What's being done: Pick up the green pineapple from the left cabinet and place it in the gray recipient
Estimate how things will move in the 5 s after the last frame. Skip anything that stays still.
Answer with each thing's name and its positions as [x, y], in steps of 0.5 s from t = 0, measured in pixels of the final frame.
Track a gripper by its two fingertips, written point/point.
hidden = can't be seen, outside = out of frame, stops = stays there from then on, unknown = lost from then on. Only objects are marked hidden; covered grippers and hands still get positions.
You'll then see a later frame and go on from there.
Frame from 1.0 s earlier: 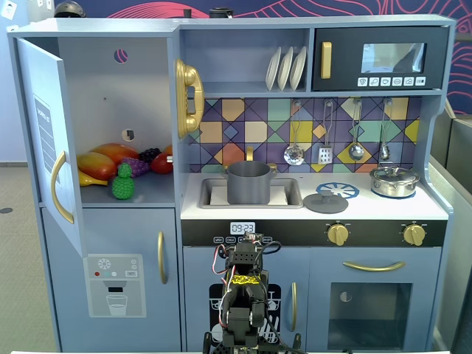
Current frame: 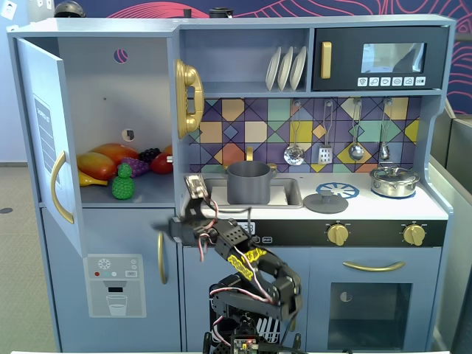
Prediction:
green toy pineapple: [123, 183] [123, 183] [123, 183] [123, 183] [123, 183] [120, 179] [132, 168] [184, 152] [231, 148] hidden hidden
black robot gripper: [150, 226]/[154, 223] [126, 205]/[149, 194] [113, 196]/[144, 184] [109, 195]/[139, 183] [105, 192]/[135, 181] [103, 186]/[130, 180] [117, 174]/[142, 169] [171, 156]/[195, 152] [225, 150]/[246, 148] [235, 154]/[260, 153] [233, 188]/[251, 187]

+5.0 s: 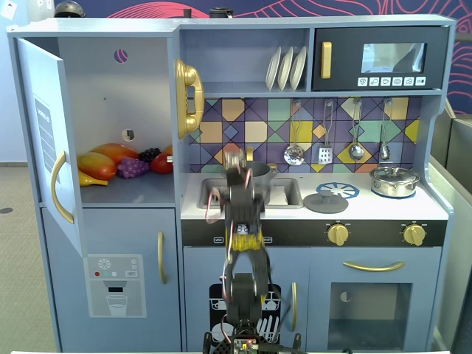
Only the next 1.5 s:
black robot gripper: [233, 188]/[251, 187] [241, 249]/[247, 249] stops

